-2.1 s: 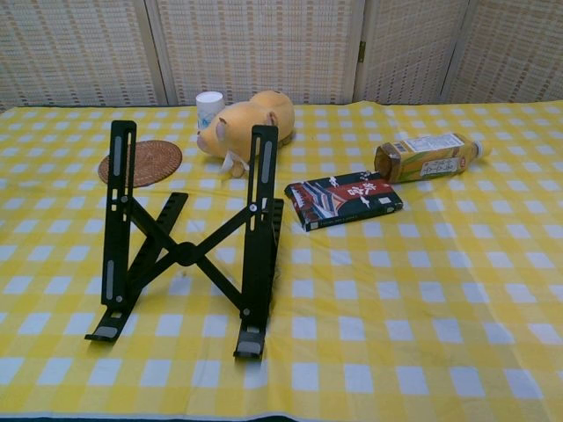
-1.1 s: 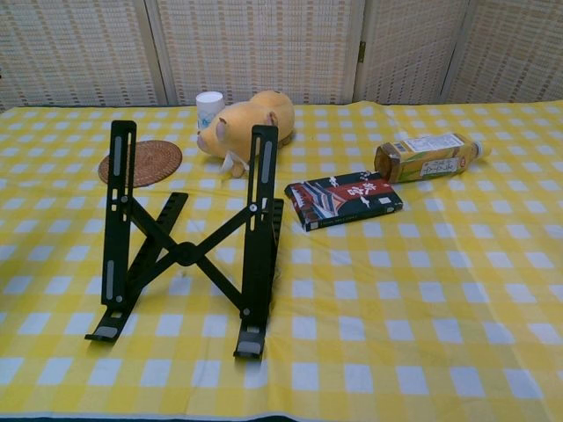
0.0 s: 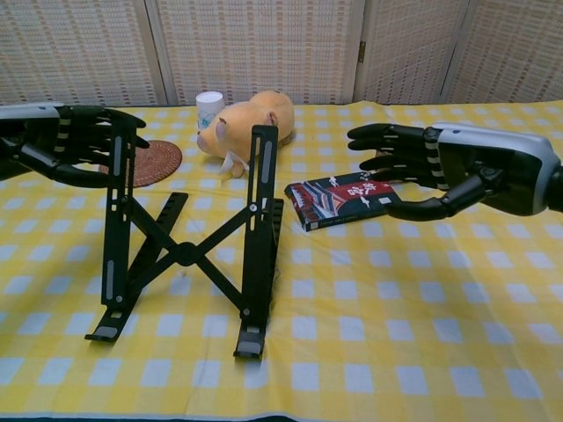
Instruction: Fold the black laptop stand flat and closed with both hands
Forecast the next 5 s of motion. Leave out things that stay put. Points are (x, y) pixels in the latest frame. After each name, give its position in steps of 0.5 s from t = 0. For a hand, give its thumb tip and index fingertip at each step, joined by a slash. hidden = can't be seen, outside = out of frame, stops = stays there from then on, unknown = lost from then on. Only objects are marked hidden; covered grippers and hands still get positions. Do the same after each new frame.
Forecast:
black laptop stand: (187, 244) (190, 246) (189, 249) (174, 263) (166, 273) stops
left robot hand: (117, 181)/(145, 125) (122, 176)/(159, 134) (94, 176)/(142, 136) (14, 210)/(76, 164) (0, 237)/(52, 184) (0, 240)/(53, 186) (0, 241)/(55, 187) (2, 242)/(63, 180) (12, 251)/(87, 181) (36, 300)/(104, 234) (85, 313)/(127, 262)
right robot hand: (385, 208)/(347, 134) (323, 207)/(294, 137) (297, 211)/(265, 128) (314, 263)/(236, 143) (303, 282)/(227, 165) (280, 284)/(228, 187) (281, 302)/(246, 219) (290, 316)/(247, 235) (299, 302)/(246, 207) (302, 259)/(228, 152) (308, 250)/(239, 148)

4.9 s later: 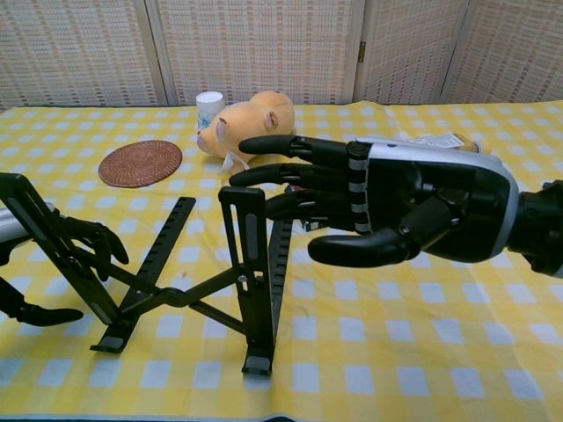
black laptop stand: (166, 277) (166, 277) (166, 277) (167, 277) (170, 279) (170, 279) (173, 273) (191, 266) (206, 279) stops
left robot hand: (83, 315)/(127, 261) (95, 307)/(129, 266) (100, 301)/(129, 275) (100, 301)/(131, 277) (95, 303)/(131, 275) (72, 293)/(119, 249) (40, 266)/(94, 215) (26, 230)/(78, 179) (45, 194)/(92, 144) (98, 214)/(148, 154) (137, 228)/(191, 161)
right robot hand: (308, 249)/(238, 146) (307, 254)/(240, 155) (307, 254)/(243, 155) (310, 256)/(246, 158) (310, 270)/(247, 169) (291, 309)/(235, 199) (258, 292)/(219, 189) (267, 211)/(254, 129) (332, 148)/(322, 69) (339, 222)/(280, 121) (336, 283)/(260, 192)

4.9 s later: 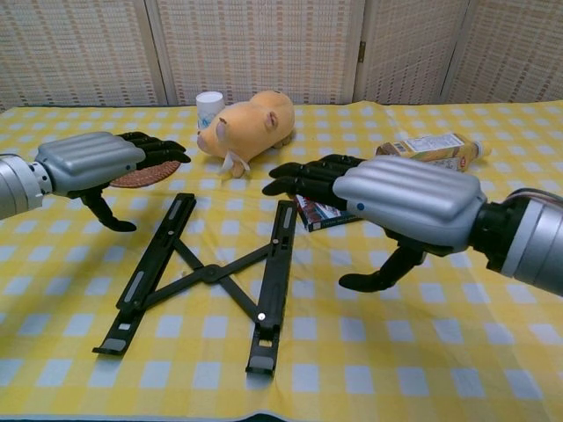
black laptop stand: (206, 279) (206, 279) (206, 279) (207, 281) (207, 281) (206, 281) (204, 281) (203, 283) (204, 291) stops
left robot hand: (135, 229)/(190, 161) (146, 230)/(197, 163) (154, 238)/(204, 171) (154, 243)/(203, 175) (152, 246)/(201, 178) (156, 251)/(202, 186) (161, 258)/(205, 192) (168, 263)/(209, 193) (151, 248)/(192, 174) (121, 225)/(159, 148) (102, 219)/(138, 142)
right robot hand: (340, 281)/(262, 191) (323, 288)/(252, 198) (311, 294)/(245, 208) (294, 301)/(229, 219) (283, 305)/(216, 224) (272, 302)/(204, 219) (258, 296)/(191, 210) (244, 292)/(177, 202) (249, 289)/(176, 199) (277, 312)/(175, 256) (268, 316)/(162, 285)

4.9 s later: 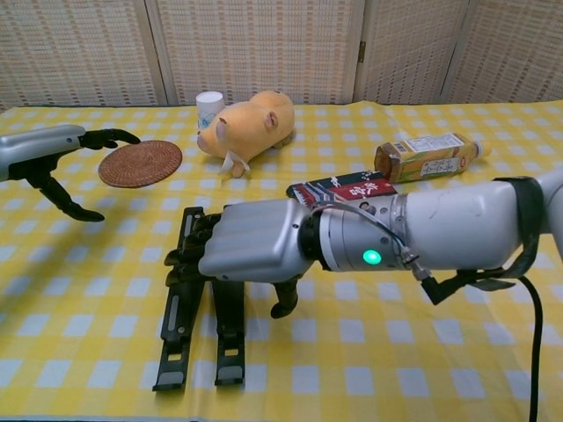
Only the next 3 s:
left robot hand: (104, 218)/(140, 142) (94, 222)/(130, 145) (89, 223)/(123, 147) (89, 224)/(124, 147) (86, 213)/(121, 134) (2, 161)/(25, 70) outside
right robot hand: (273, 315)/(166, 282) (250, 324)/(143, 297) (239, 324)/(136, 302) (234, 317)/(169, 302) (231, 306)/(125, 269) (351, 175)/(277, 81) (561, 123)/(547, 52)

